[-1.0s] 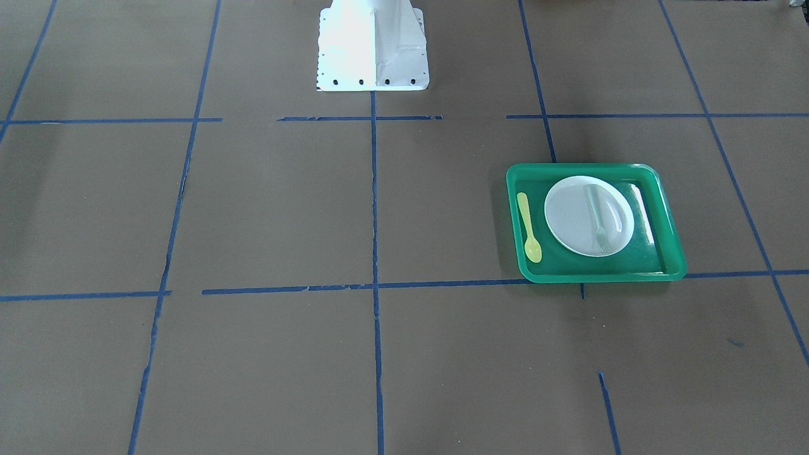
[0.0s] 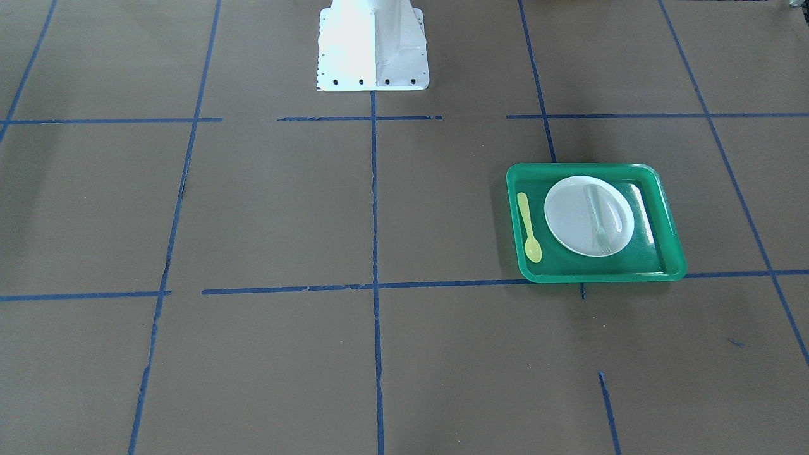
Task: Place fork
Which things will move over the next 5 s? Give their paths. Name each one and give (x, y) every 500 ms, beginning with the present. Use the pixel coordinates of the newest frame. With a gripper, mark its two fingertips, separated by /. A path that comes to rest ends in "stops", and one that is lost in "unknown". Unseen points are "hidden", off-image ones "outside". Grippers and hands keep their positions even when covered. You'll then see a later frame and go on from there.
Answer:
pale green plastic fork: (598, 216) (598, 216) (598, 216) (598, 216) (598, 216) (598, 216) (598, 216) (598, 217) (600, 218) (614, 220) (645, 224)
robot's left gripper: outside outside/(783, 174) (716, 201)/(676, 195) (653, 211)/(616, 206) (643, 214)/(607, 210) (628, 215)/(594, 211) (613, 215)/(583, 211) (609, 216)/(584, 212) (598, 215)/(593, 214) (605, 213)/(601, 213) (644, 216)/(640, 216)

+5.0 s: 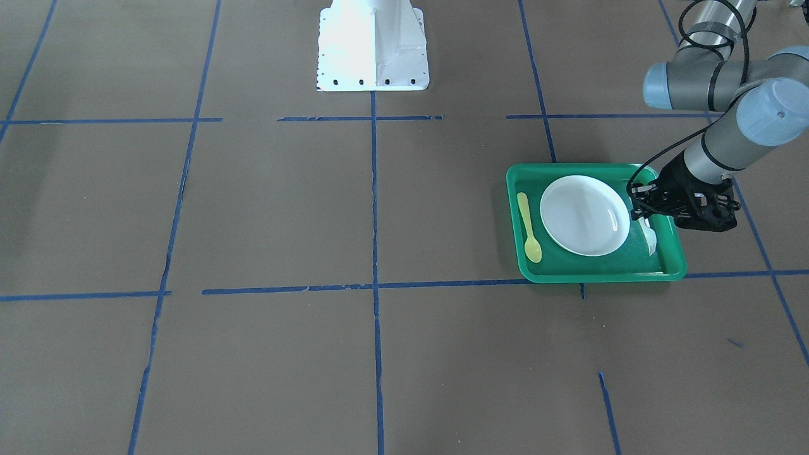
robot's left gripper: (643, 216)/(639, 216) (651, 217)/(648, 217) (652, 217)/(648, 217) (654, 217)/(647, 217) (685, 220)/(650, 220) (787, 224)/(746, 222) outside outside outside outside outside

